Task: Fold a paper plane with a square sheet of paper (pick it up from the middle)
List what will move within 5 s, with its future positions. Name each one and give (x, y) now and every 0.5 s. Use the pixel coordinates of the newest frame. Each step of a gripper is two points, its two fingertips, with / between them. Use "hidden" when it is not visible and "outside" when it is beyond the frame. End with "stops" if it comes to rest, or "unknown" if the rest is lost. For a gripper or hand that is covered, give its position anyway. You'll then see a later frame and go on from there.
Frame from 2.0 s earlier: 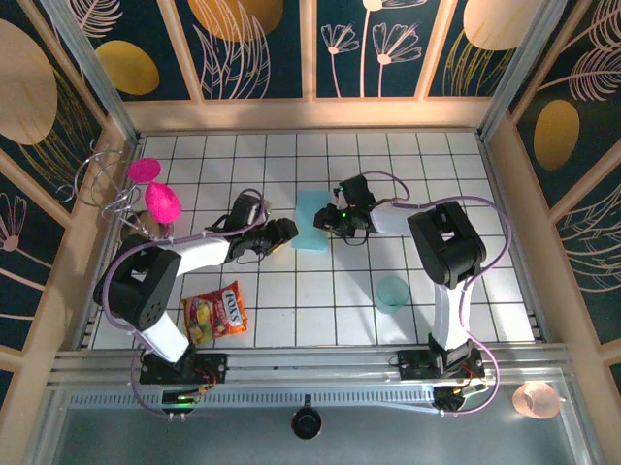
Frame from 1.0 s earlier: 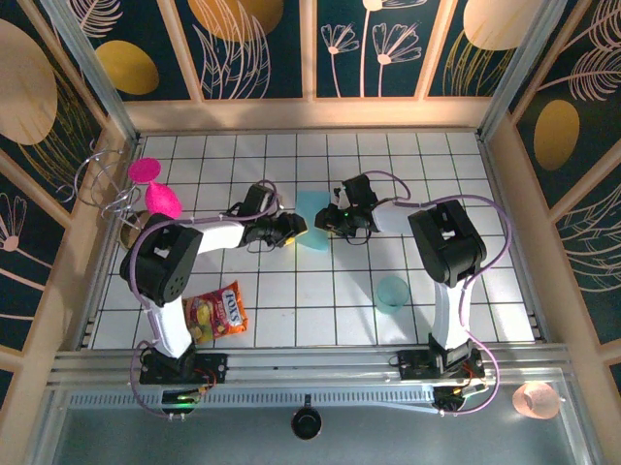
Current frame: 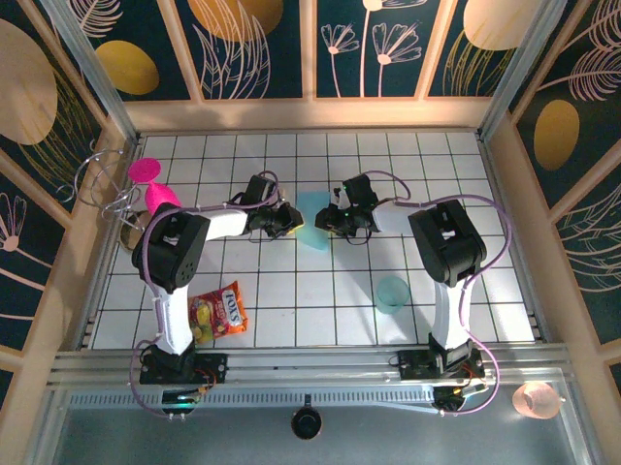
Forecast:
robot's left gripper: (299, 225)/(301, 223) (297, 223)/(297, 223) (296, 222)/(296, 222) (296, 222)/(296, 222) (294, 224)/(294, 224) (294, 224)/(295, 223) (280, 221)/(288, 215) (294, 201)/(299, 198) (301, 218)/(304, 216) stops
robot's right gripper: (316, 225)/(323, 228) (315, 205)/(327, 205) (299, 234)/(313, 222) (295, 248)/(307, 231) (301, 240)/(308, 230) (299, 239)/(302, 234) (303, 238)/(303, 238) (302, 248)/(302, 248) (305, 245)/(305, 245) (311, 238)/(311, 238) (315, 239)/(315, 239)

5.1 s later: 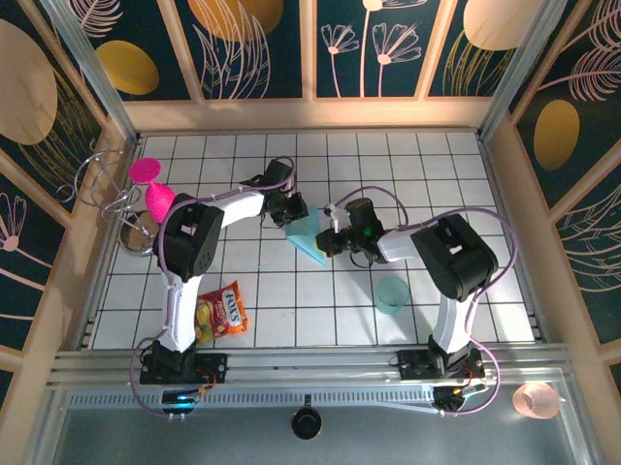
robot's left gripper: (302, 216)/(304, 215) (298, 217)/(300, 216) (297, 223)/(298, 222) (296, 221)/(297, 221) (301, 219)/(304, 218) (303, 233)/(305, 232) (300, 239)/(302, 238) stops
robot's right gripper: (315, 240)/(315, 240) (315, 240)/(315, 240) (317, 239)/(317, 239) (317, 239)/(317, 239) (317, 239)/(317, 239) (317, 239)/(317, 239) (316, 239)/(316, 239) (316, 238)/(316, 238) (314, 238)/(316, 237) (321, 222)/(326, 222) (309, 237)/(309, 237)

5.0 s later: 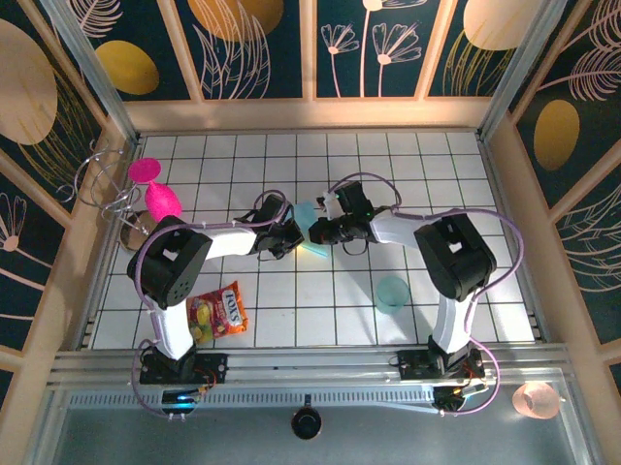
robot's left gripper: (299, 242)/(299, 241) (299, 242)/(299, 242) (299, 242)/(299, 242) (299, 242)/(299, 242) (300, 242)/(300, 242) (300, 241)/(300, 241) (300, 241)/(300, 241) (307, 236)/(307, 236) (309, 241)/(309, 241) (302, 241)/(302, 241) (279, 233)/(279, 233)
robot's right gripper: (309, 237)/(309, 237) (308, 243)/(308, 243) (310, 248)/(310, 248) (311, 249)/(311, 249) (324, 257)/(324, 257) (326, 241)/(326, 241) (316, 251)/(316, 251) stops

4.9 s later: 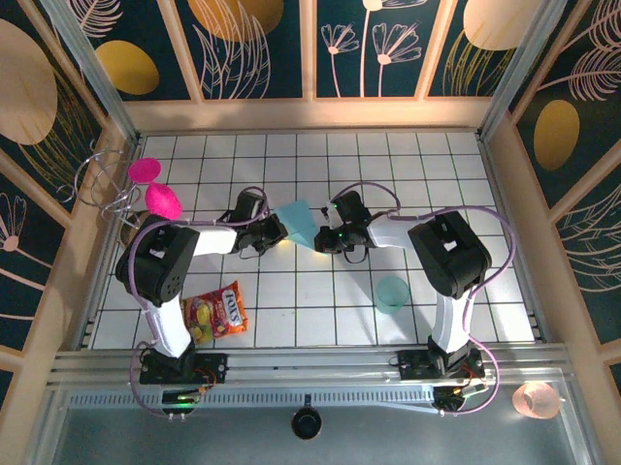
robot's left gripper: (284, 235)/(284, 235) (271, 222)/(274, 219) (288, 235)/(294, 228) (287, 243)/(292, 236) (290, 238)/(294, 234) (288, 237)/(292, 231) (287, 237)/(291, 231) (289, 236)/(293, 230) (286, 236)/(290, 230) (289, 234)/(293, 228) (293, 226)/(297, 221)
robot's right gripper: (316, 247)/(316, 247) (307, 231)/(311, 231) (310, 228)/(315, 230) (311, 234)/(316, 235) stops

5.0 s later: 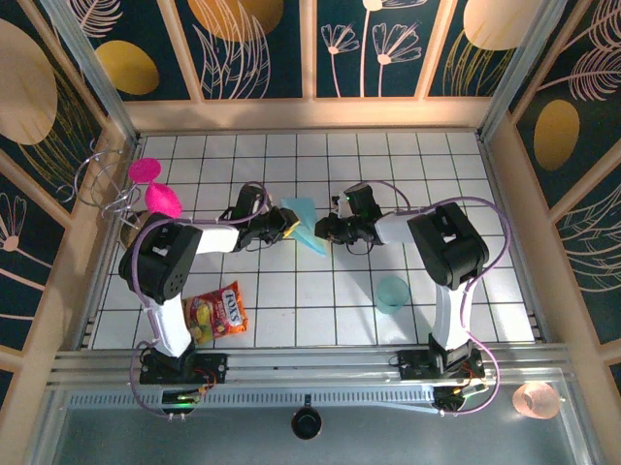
light blue paper sheet: (302, 223) (298, 221) (294, 218) (291, 216) (289, 214) (288, 214) (288, 218) (288, 222) (293, 226) stops
robot's left gripper: (293, 226)/(297, 221) (295, 225)/(295, 225) (288, 222)/(288, 222) (288, 215)/(288, 215) (289, 214)/(289, 214) (288, 215)/(289, 214) (270, 210)/(278, 202) (255, 219)/(263, 210) (276, 231)/(282, 224) (284, 232)/(289, 225) (286, 235)/(292, 229)
robot's right gripper: (314, 233)/(317, 234) (315, 231)/(319, 232) (321, 212)/(332, 210) (301, 234)/(313, 228) (298, 232)/(307, 227) (300, 232)/(306, 229) (300, 233)/(304, 231) (301, 238)/(303, 237) (313, 238)/(314, 237) (312, 242)/(313, 242) (308, 245)/(308, 245)

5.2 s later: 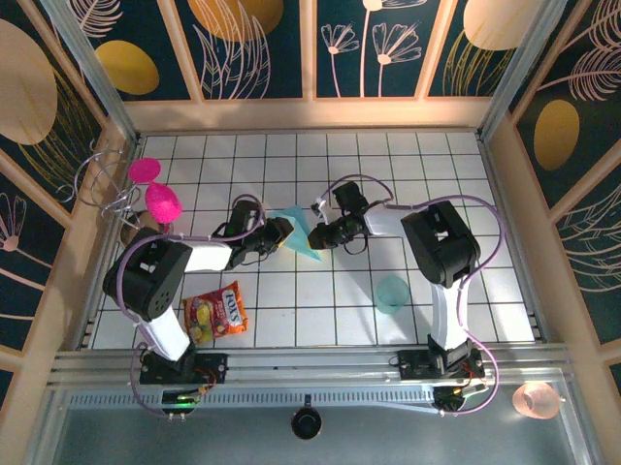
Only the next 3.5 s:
robot's left gripper: (286, 235)/(292, 229) (291, 231)/(297, 225) (295, 230)/(298, 226) (302, 226)/(304, 225) (304, 225)/(306, 223) stops
robot's right gripper: (308, 245)/(308, 245) (309, 244)/(309, 244) (311, 245)/(311, 245) (311, 244)/(312, 244) (312, 244)/(312, 244) (311, 243)/(313, 244) (318, 239)/(323, 242) (310, 238)/(322, 237)

